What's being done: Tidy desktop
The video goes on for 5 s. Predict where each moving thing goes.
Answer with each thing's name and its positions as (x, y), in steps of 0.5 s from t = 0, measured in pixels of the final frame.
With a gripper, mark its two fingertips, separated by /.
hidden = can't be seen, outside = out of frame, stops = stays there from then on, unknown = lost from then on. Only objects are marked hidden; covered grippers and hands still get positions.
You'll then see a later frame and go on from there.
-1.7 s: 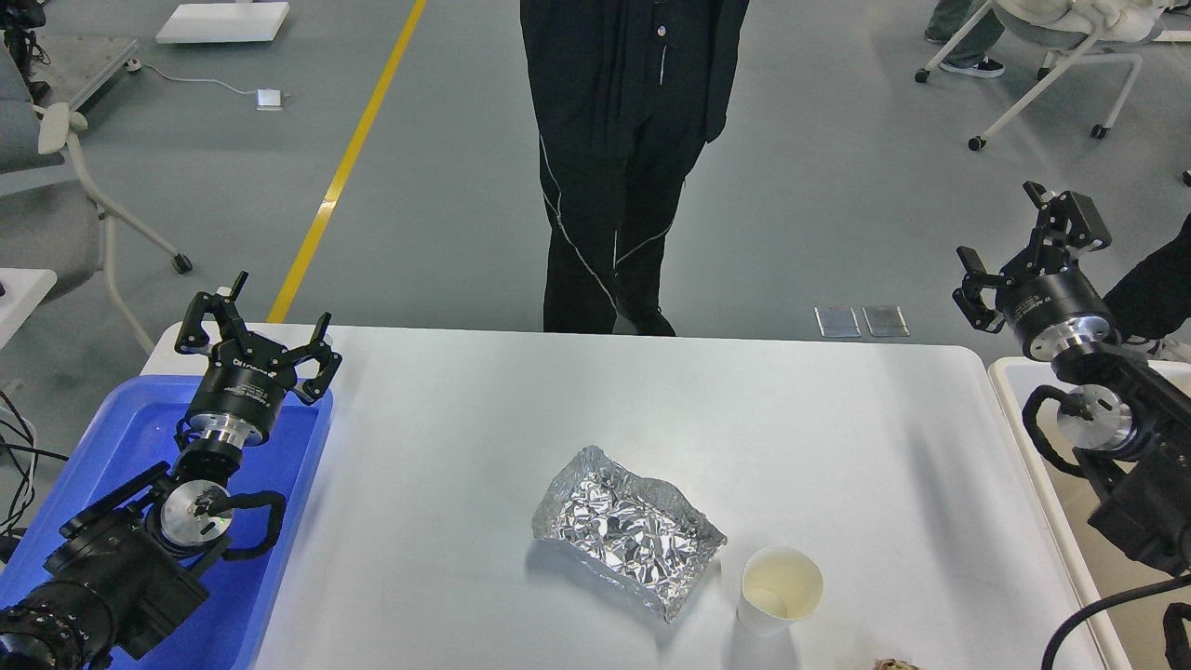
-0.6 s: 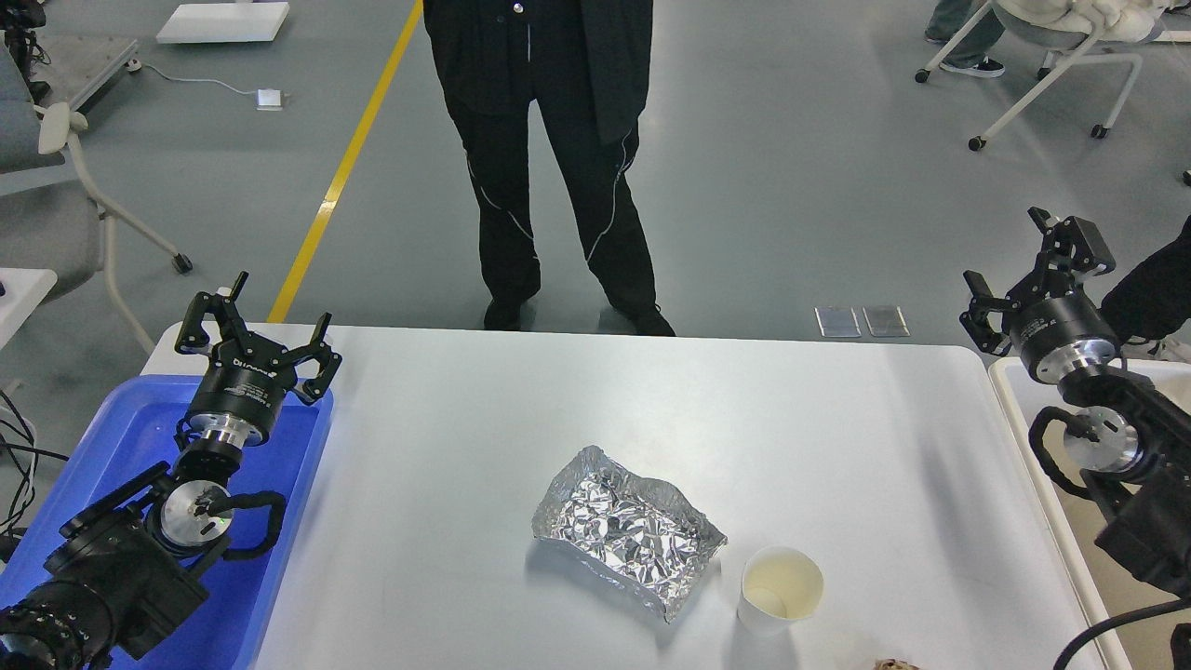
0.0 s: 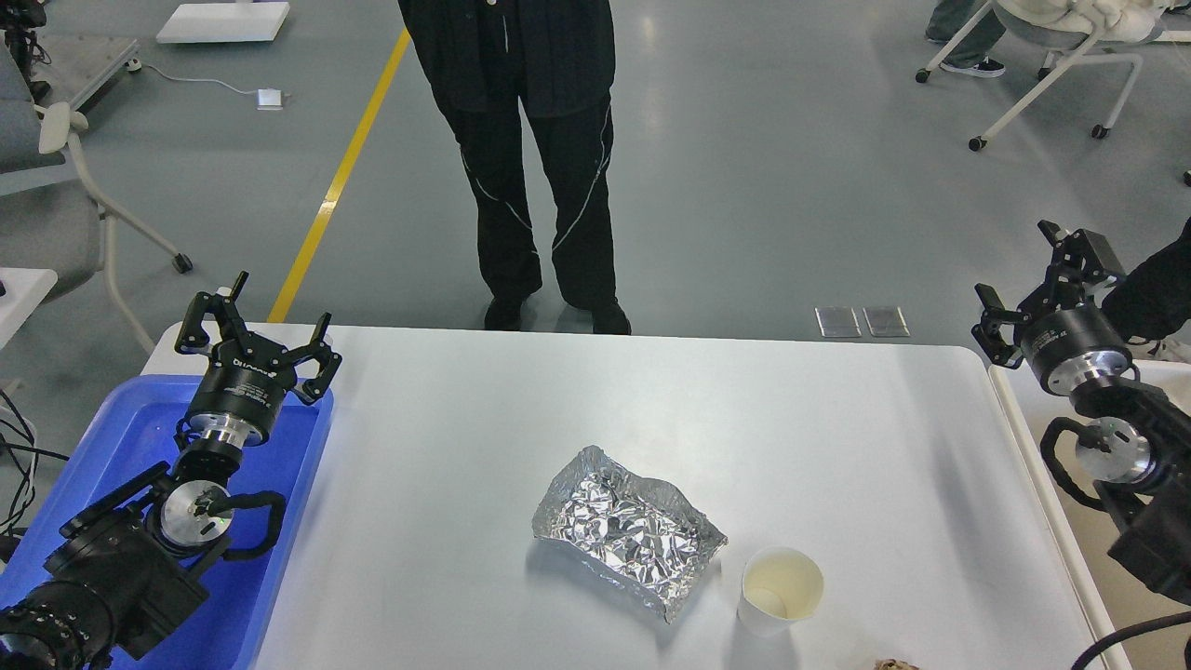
robot's right gripper: (1069, 221)/(1006, 278) (1084, 211)/(1030, 274) (1020, 189)/(1012, 257) (913, 249)/(959, 272) (852, 408)/(900, 369) (839, 533)/(877, 482) (814, 560)/(850, 509) (798, 563)/(834, 514) (781, 575)/(818, 529) (773, 574)/(811, 532) (780, 561)/(789, 552)

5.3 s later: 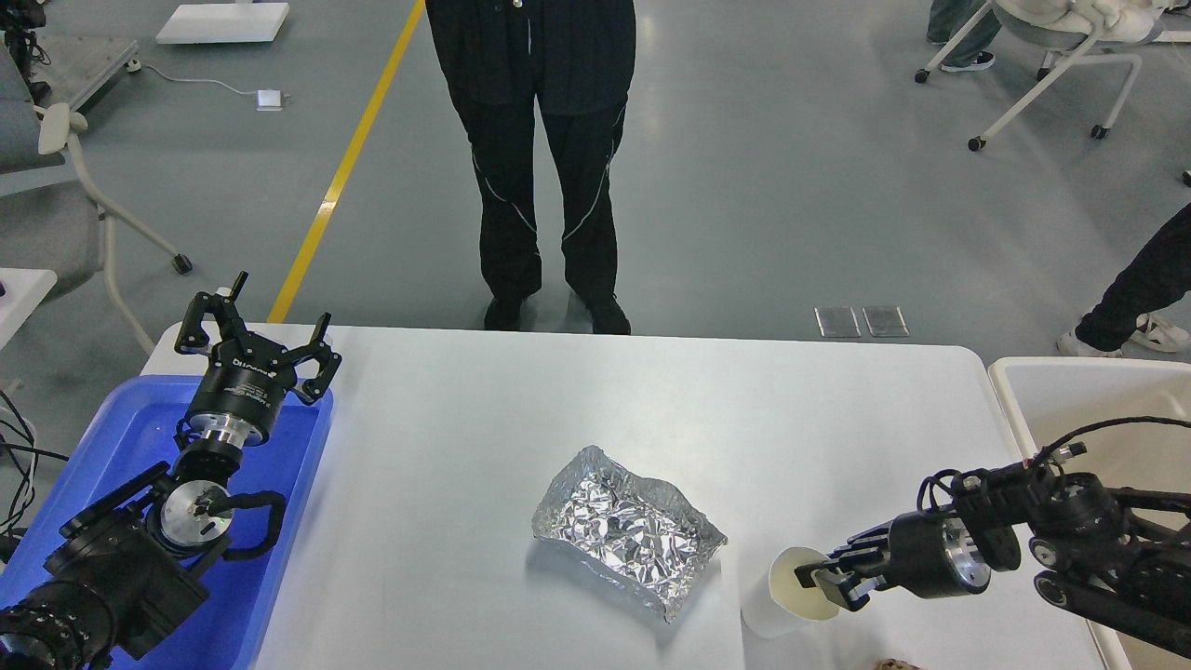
white paper cup: (791, 592) (795, 557) (798, 421) (860, 251) (1033, 287) (1120, 418) (1173, 541) hidden hidden hidden hidden
robot's right gripper: (786, 564)/(786, 564) (795, 540)/(795, 540) (804, 417)/(804, 417) (889, 232)/(889, 232) (1163, 214)/(1163, 214) outside outside outside outside outside outside/(1095, 186)

